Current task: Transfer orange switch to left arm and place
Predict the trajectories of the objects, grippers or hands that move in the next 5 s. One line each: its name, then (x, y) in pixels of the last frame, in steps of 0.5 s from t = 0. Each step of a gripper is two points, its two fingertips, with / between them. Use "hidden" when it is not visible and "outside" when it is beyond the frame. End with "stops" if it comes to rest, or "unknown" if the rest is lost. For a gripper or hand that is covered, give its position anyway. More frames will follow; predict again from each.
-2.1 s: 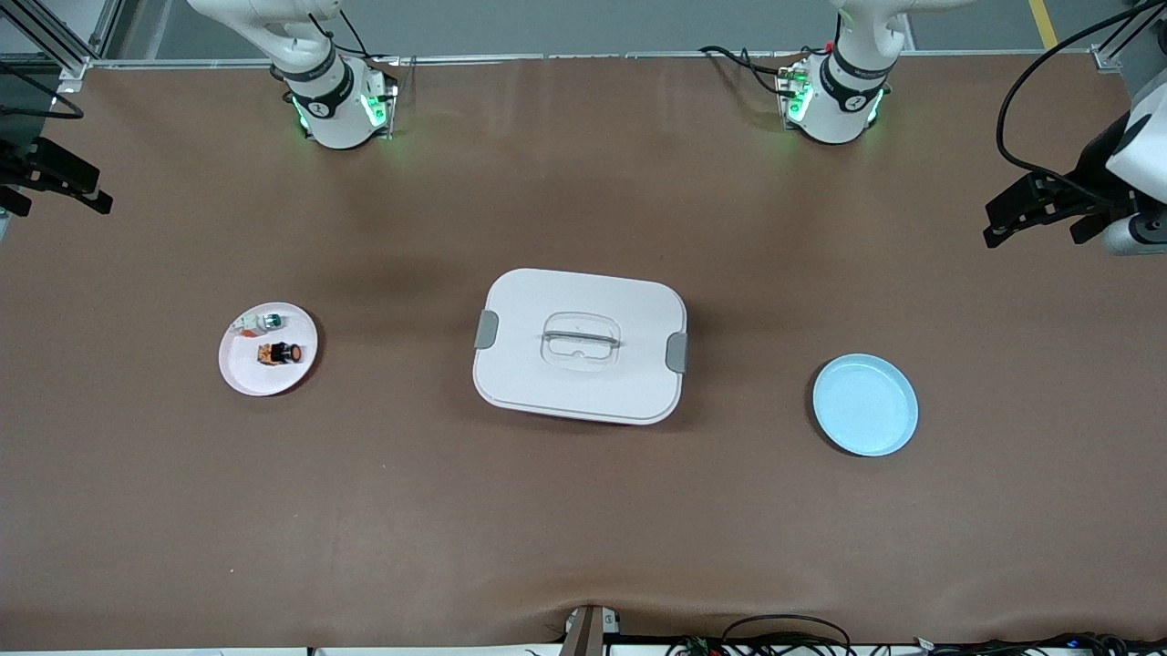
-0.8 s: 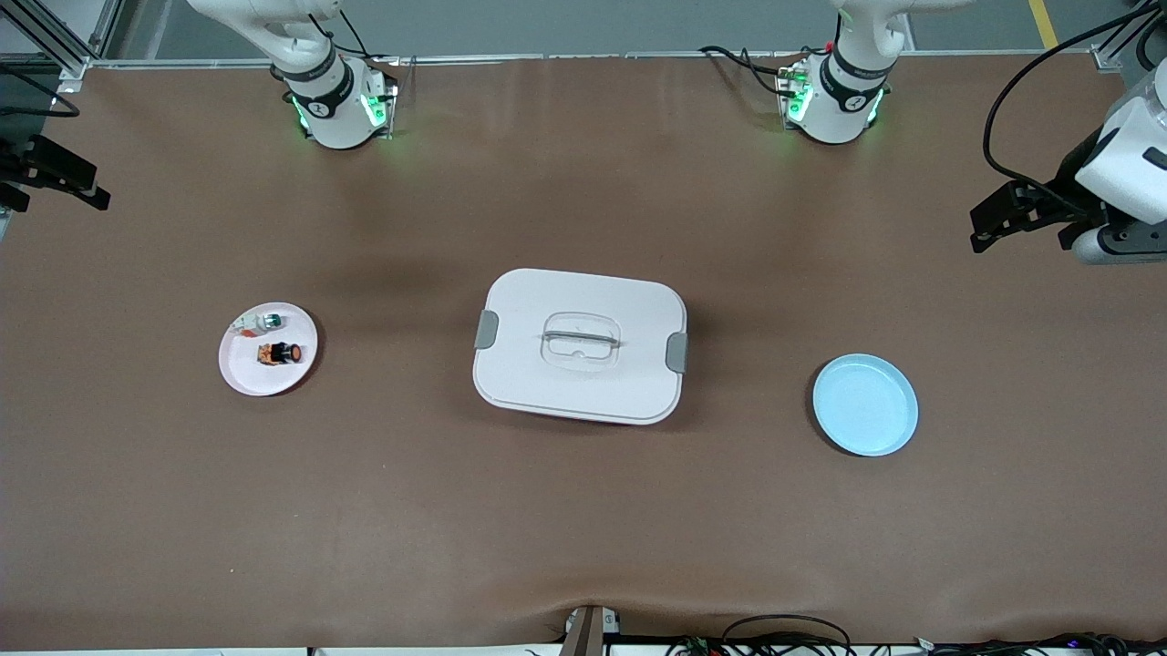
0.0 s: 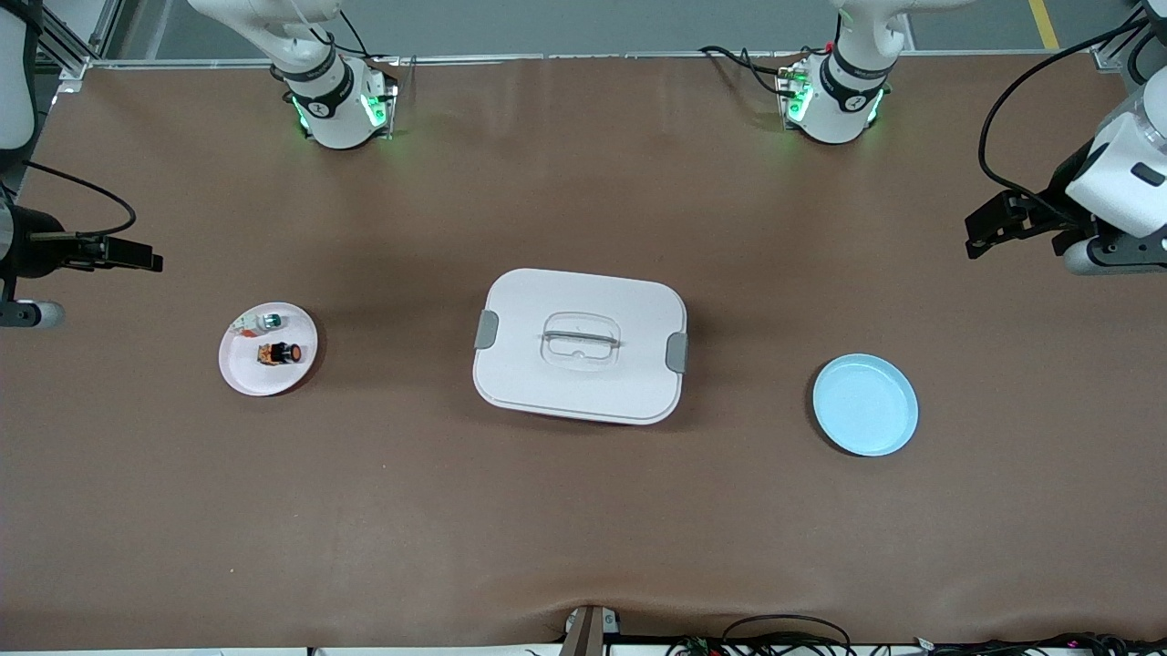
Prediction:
robot's right gripper: (96, 263)/(158, 263) (107, 285)/(168, 287) (165, 328)/(218, 330) (204, 346)/(253, 347) (227, 354)/(274, 355) (238, 356)/(284, 355) (244, 356)/(289, 355) (244, 356)/(289, 355) (248, 354)/(293, 353) (259, 354)/(292, 351) (273, 335)/(303, 338)

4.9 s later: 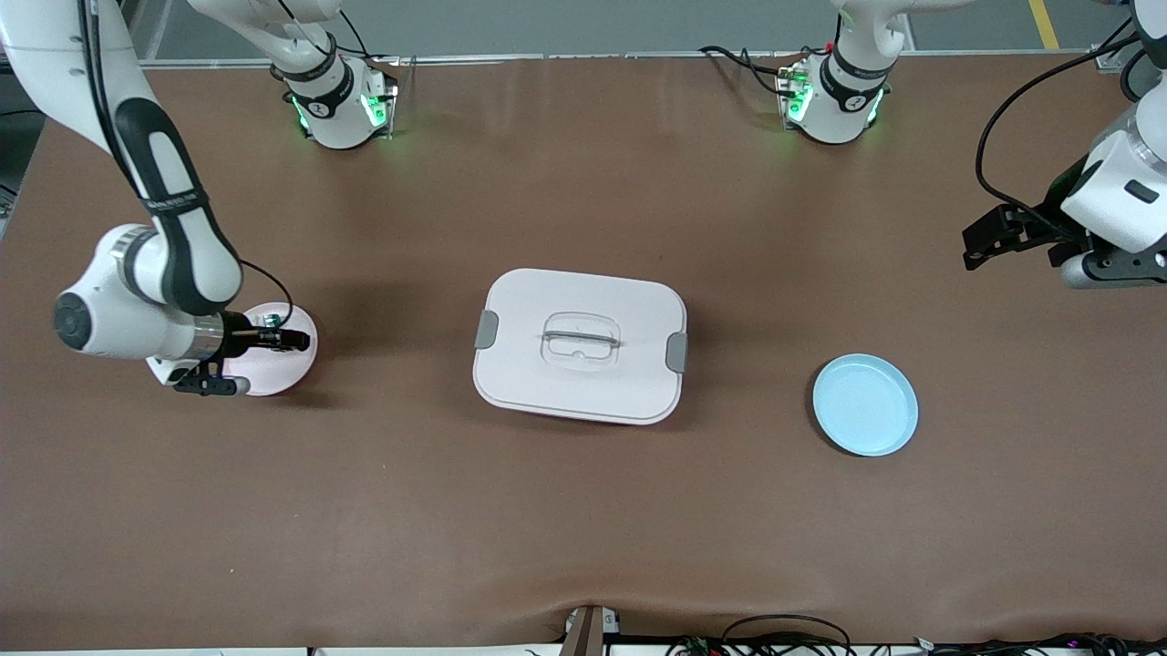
orange and black switch: (292, 341) (308, 317) (372, 299) (417, 295) (462, 290) (507, 286) (520, 282) (525, 281) (526, 281) (530, 283) (535, 286)
robot's left gripper: (970, 263)/(1048, 260) (969, 263)/(1047, 260) (944, 258)/(1020, 258) (854, 248)/(924, 260) (763, 242)/(828, 268) (669, 259)/(730, 280) (584, 273)/(637, 285) (552, 278)/(596, 283) (526, 282)/(567, 285) (523, 285)/(562, 287) (511, 289)/(545, 290)
robot's right gripper: (275, 339)/(304, 341) (290, 305)/(320, 318) (366, 287)/(390, 318) (427, 276)/(441, 318) (488, 275)/(493, 323) (511, 267)/(516, 315) (530, 261)/(535, 310) (532, 263)/(537, 311) (533, 264)/(538, 312) (537, 267)/(542, 315) (554, 274)/(557, 324)

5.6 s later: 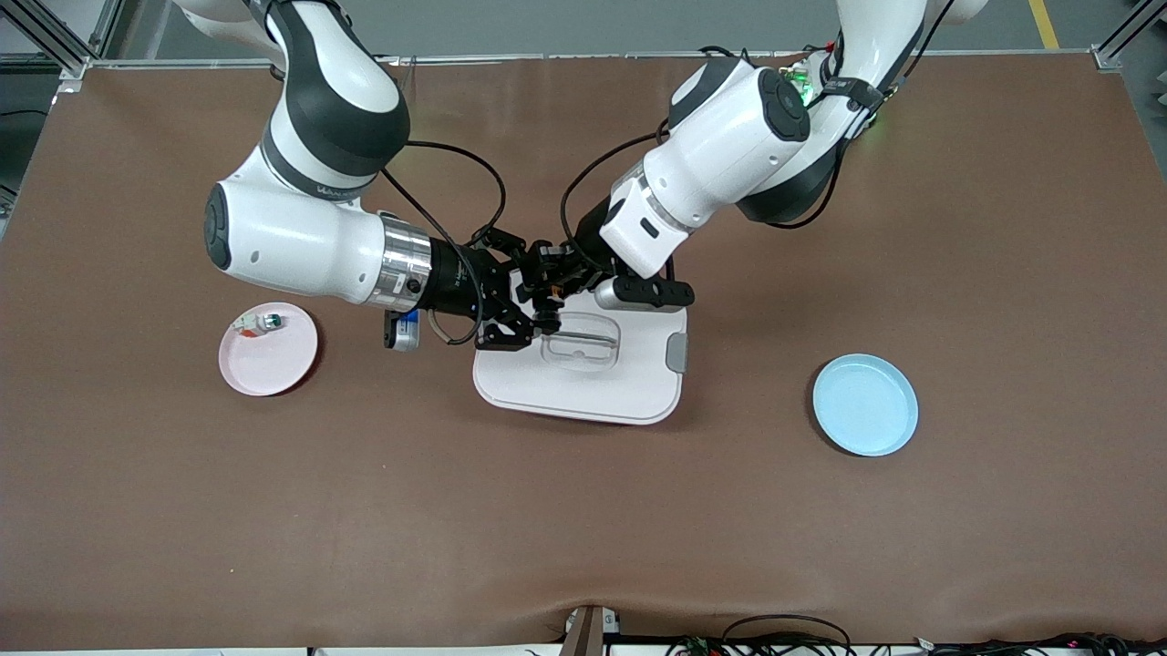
orange and black switch: (542, 290) (547, 295) (553, 301) (575, 320) (641, 366) (745, 370) (820, 374) (880, 386) (890, 393) (874, 399) (866, 402)
robot's left gripper: (518, 295)/(548, 297) (525, 299)/(546, 300) (533, 304)/(554, 306) (549, 317)/(570, 319) (622, 356)/(644, 358) (734, 354)/(757, 359) (816, 357)/(839, 366) (895, 370)/(913, 386) (885, 383)/(897, 401) (875, 392)/(881, 411) (867, 397)/(870, 415)
robot's right gripper: (553, 277)/(556, 327) (551, 276)/(557, 325) (557, 282)/(566, 329) (566, 279)/(578, 341) (532, 265)/(557, 320) (401, 257)/(454, 286) (276, 259)/(340, 270) (199, 248)/(265, 257) (161, 242)/(227, 250) (112, 254)/(178, 256) (100, 257)/(168, 260)

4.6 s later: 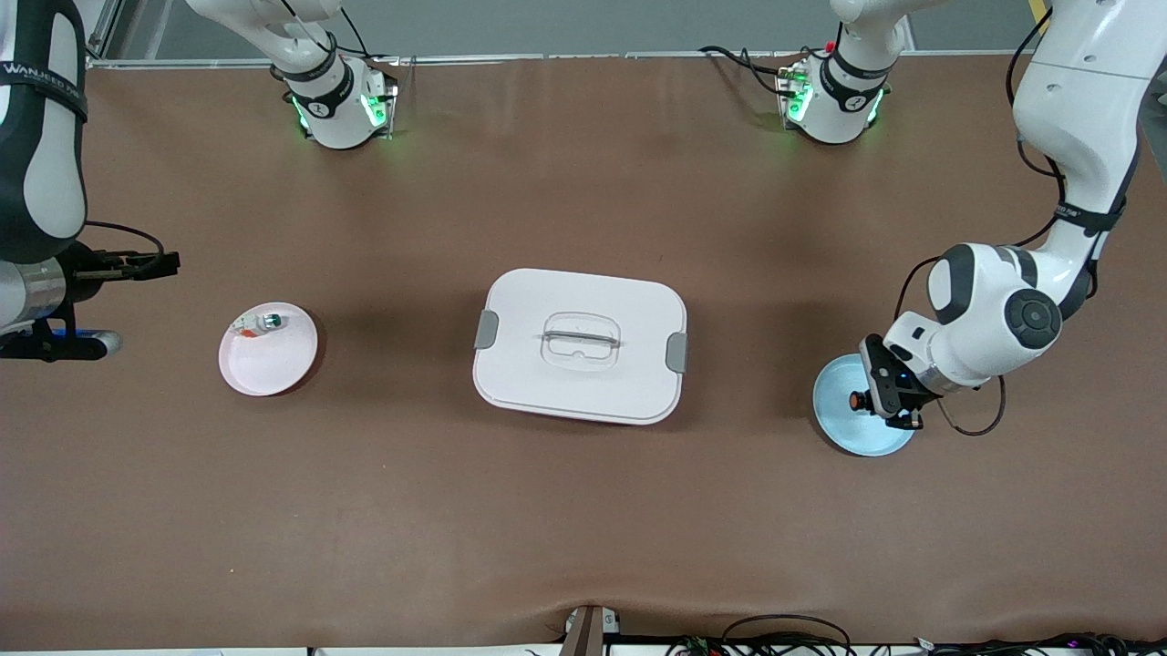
robot's left gripper: (871, 395)/(876, 413) (867, 397)/(870, 415) (864, 395)/(867, 413) (870, 387)/(875, 415) (897, 377)/(917, 426) (932, 360)/(979, 407) (941, 342)/(1009, 375) (971, 314)/(1051, 323) (994, 301)/(1078, 308) (1042, 277)/(1127, 276) (1027, 245)/(1110, 240)
robot's right gripper: (108, 256)/(175, 258) (98, 251)/(167, 256) (82, 231)/(155, 239) (80, 213)/(154, 220) (77, 220)/(150, 226) (68, 208)/(142, 215) (59, 200)/(134, 206) (53, 199)/(129, 200) (49, 191)/(126, 191) (42, 201)/(120, 201) (47, 204)/(122, 202)

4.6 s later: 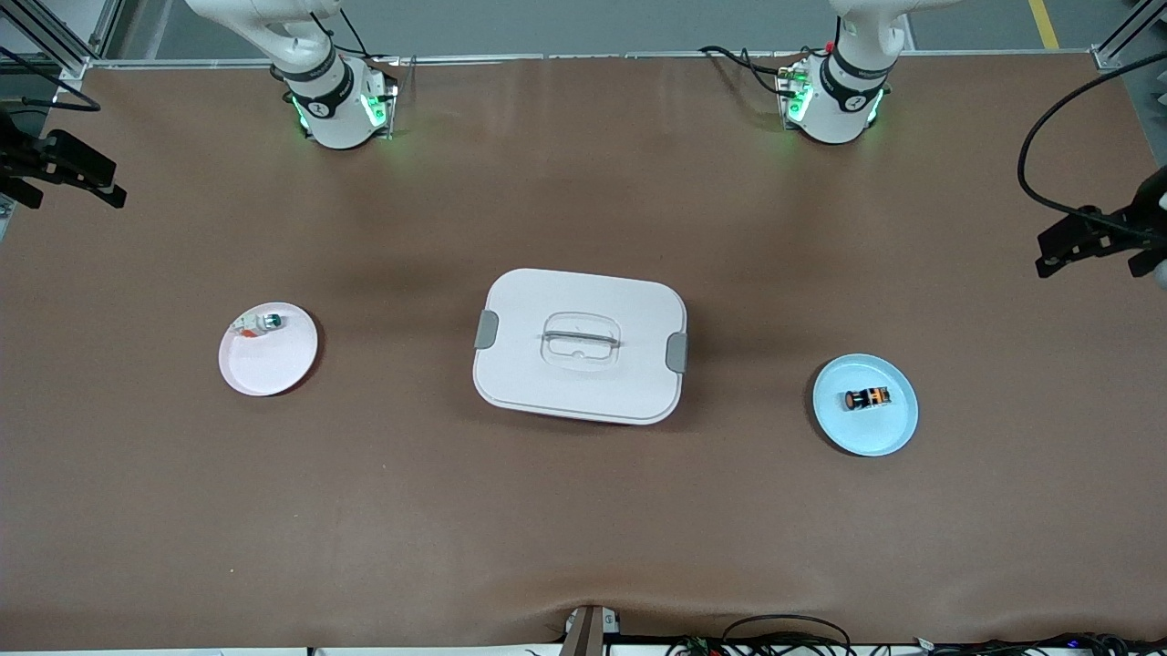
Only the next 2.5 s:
robot's left gripper: (1042, 272)/(1128, 271) (1027, 243)/(1110, 238) (1019, 221)/(1102, 218) (992, 215)/(1074, 212) (989, 216)/(1070, 213) (1007, 212)/(1089, 206)

